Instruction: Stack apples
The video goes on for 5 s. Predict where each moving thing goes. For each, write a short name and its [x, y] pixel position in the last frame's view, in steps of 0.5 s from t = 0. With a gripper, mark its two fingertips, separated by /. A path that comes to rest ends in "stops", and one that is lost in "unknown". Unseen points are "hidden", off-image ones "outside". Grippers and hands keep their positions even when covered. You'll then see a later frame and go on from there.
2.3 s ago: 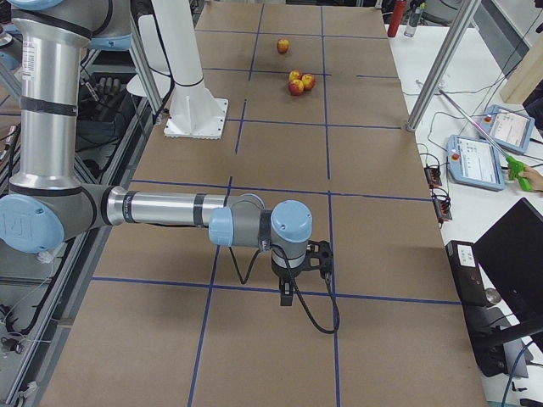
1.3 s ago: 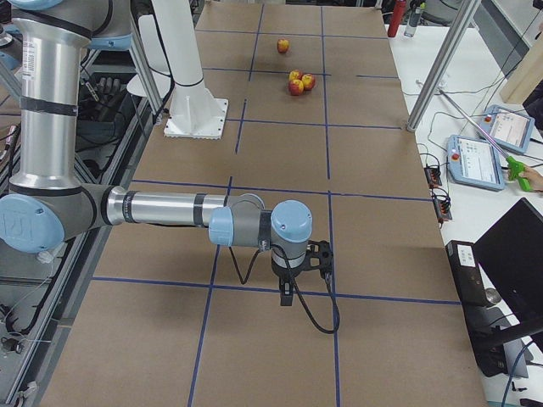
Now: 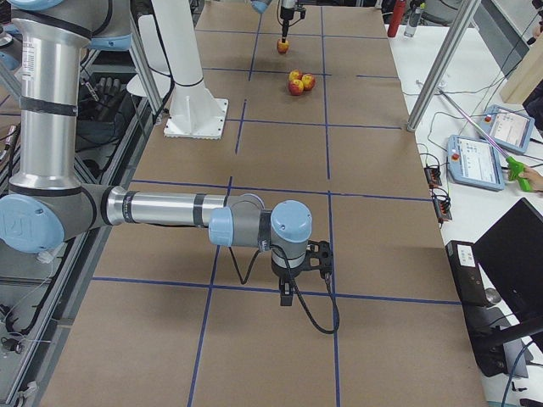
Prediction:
red-yellow apple: [283, 46] [283, 46] [285, 46] [295, 49] [300, 55] [300, 64] [300, 71] stops
robot's left gripper: [284, 41]/[283, 47] [282, 44]/[281, 51] [282, 47]/[281, 52] [289, 47]/[289, 50] [301, 61]/[302, 66] [299, 69]/[300, 75] [297, 72]/[298, 78] [297, 72]/[297, 79] [296, 72]/[297, 79] [296, 67]/[297, 76] [301, 51]/[302, 59]

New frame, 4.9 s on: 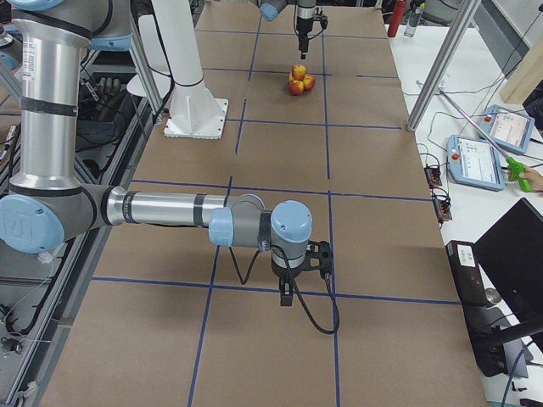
robot's left gripper: [300, 55]/[302, 63] [304, 37]/[303, 45] [306, 13]/[303, 20] outside/[300, 4] stops

